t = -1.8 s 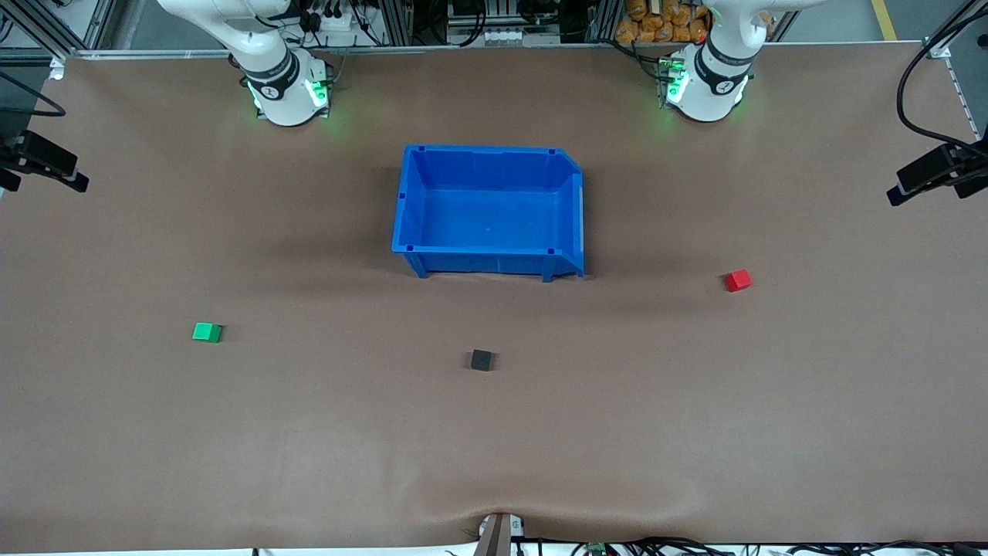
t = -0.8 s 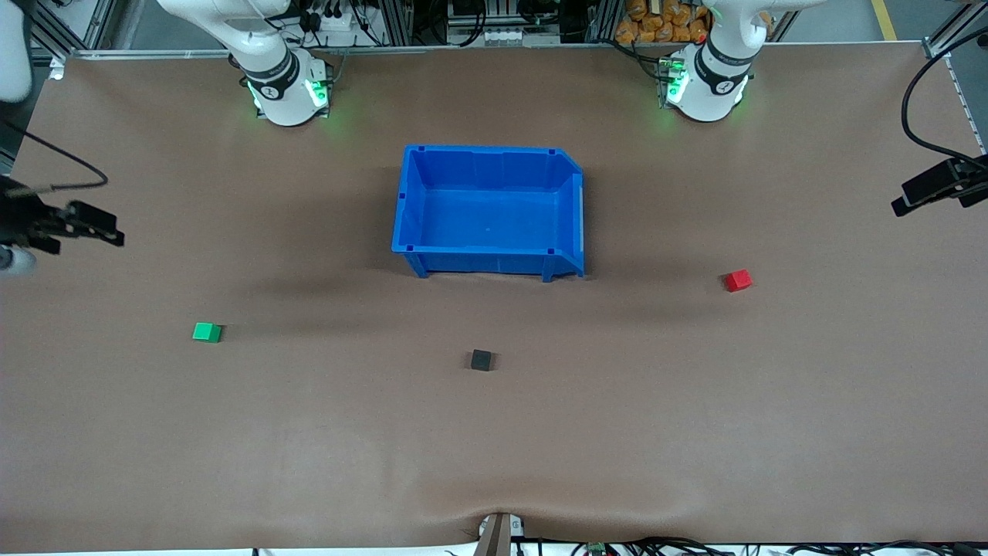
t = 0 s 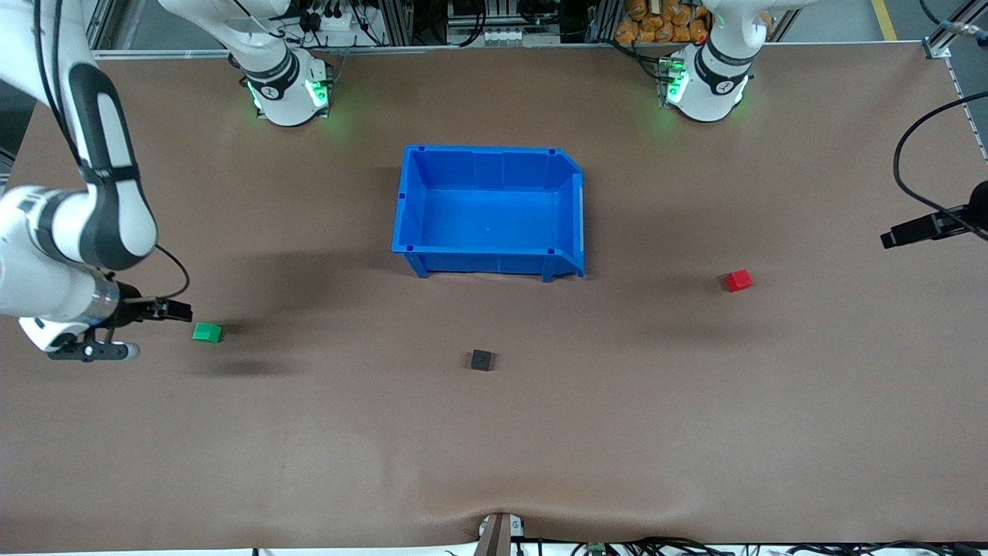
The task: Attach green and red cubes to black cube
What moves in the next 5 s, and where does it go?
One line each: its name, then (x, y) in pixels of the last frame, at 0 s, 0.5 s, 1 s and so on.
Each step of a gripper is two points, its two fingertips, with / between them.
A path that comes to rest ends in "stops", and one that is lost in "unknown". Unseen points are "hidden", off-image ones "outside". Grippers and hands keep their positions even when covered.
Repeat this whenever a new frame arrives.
green cube: (207, 332) (207, 332) hidden hidden (199, 349) (205, 366) (230, 379) (262, 385) (271, 387) (304, 380) (347, 370)
red cube: (738, 280) (738, 280) (738, 280) (738, 280) (738, 280) (738, 280) (738, 280) (739, 282) (734, 307) (692, 333) (638, 358)
robot's left gripper: (889, 244)/(944, 232) (839, 270)/(889, 259) (803, 295)/(848, 284) (746, 308)/(786, 299) (721, 303)/(759, 293) (720, 293)/(754, 284) (729, 289)/(754, 281) (733, 286)/(748, 282) (738, 312)/(752, 304) (688, 349)/(697, 334) (630, 371)/(635, 353)
robot's right gripper: (141, 312)/(186, 313) (160, 329)/(202, 330) (179, 330)/(219, 331) (199, 322)/(216, 322) (189, 340)/(207, 335) (193, 368)/(207, 353) (216, 391)/(220, 371) (258, 395)/(256, 376) (266, 402)/(262, 383) (292, 402)/(288, 383) (330, 384)/(332, 364)

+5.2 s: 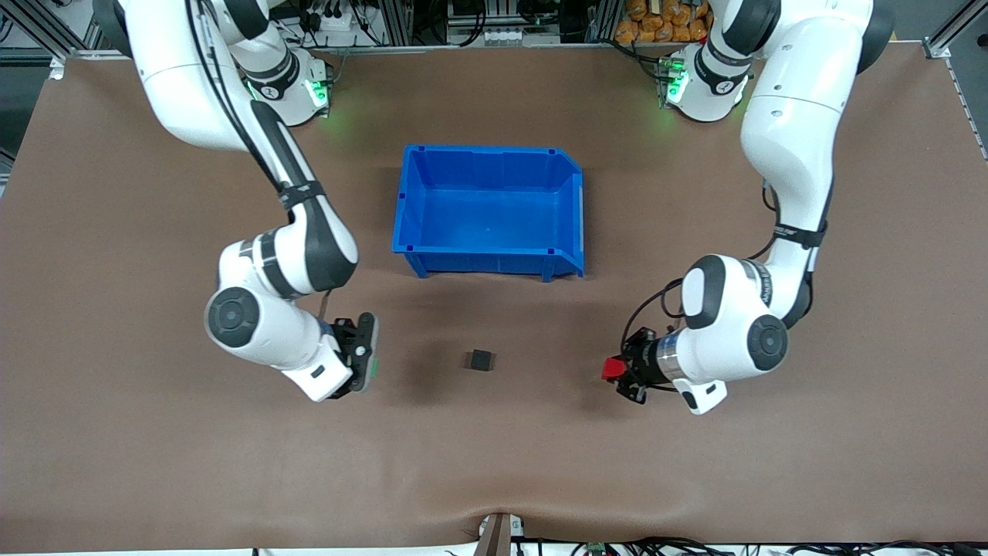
green cube: (366, 366) hidden (375, 357) (406, 351) hidden hidden hidden hidden hidden (463, 351) (463, 351)
red cube: (614, 369) (554, 369) (521, 363) (504, 360) (501, 358) (498, 356) (499, 354) (500, 352) hidden (500, 352) (500, 352)
robot's left gripper: (612, 378)/(615, 360) (552, 379)/(552, 361) (520, 372)/(520, 355) (505, 367)/(505, 350) (500, 364)/(499, 347) (498, 363)/(498, 346) (497, 367)/(497, 336) (495, 369)/(495, 329) stops
robot's right gripper: (359, 373)/(362, 354) (359, 373)/(363, 354) (377, 364)/(382, 345) (404, 354)/(409, 337) (427, 351)/(434, 334) (445, 362)/(452, 346) (454, 369)/(460, 353) (455, 365)/(459, 349) (455, 358)/(461, 333) (421, 373)/(437, 334) (288, 399)/(323, 359)

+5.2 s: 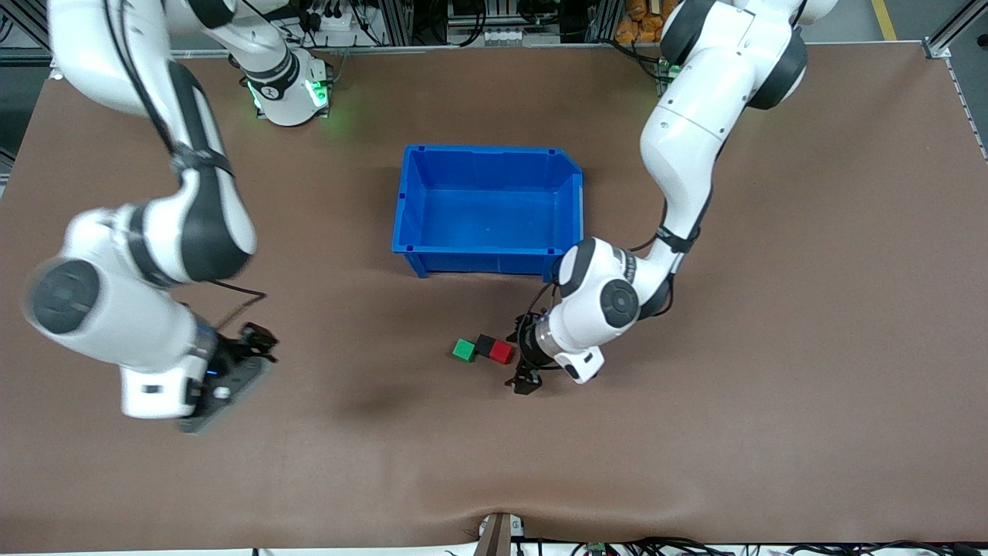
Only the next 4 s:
robot's left gripper: (508, 381)/(509, 339) (555, 390)/(563, 346) (624, 379)/(650, 340) (729, 378)/(774, 354) (790, 365)/(847, 354) (820, 286)/(886, 285) (845, 178)/(918, 177) (870, 153)/(941, 151) (872, 166)/(944, 163)
robot's right gripper: (227, 397)/(271, 358) (95, 315)/(161, 289) (57, 196)/(121, 192) (64, 185)/(126, 185) (53, 183)/(114, 184) (44, 181)/(105, 183) (21, 177)/(83, 182) stops

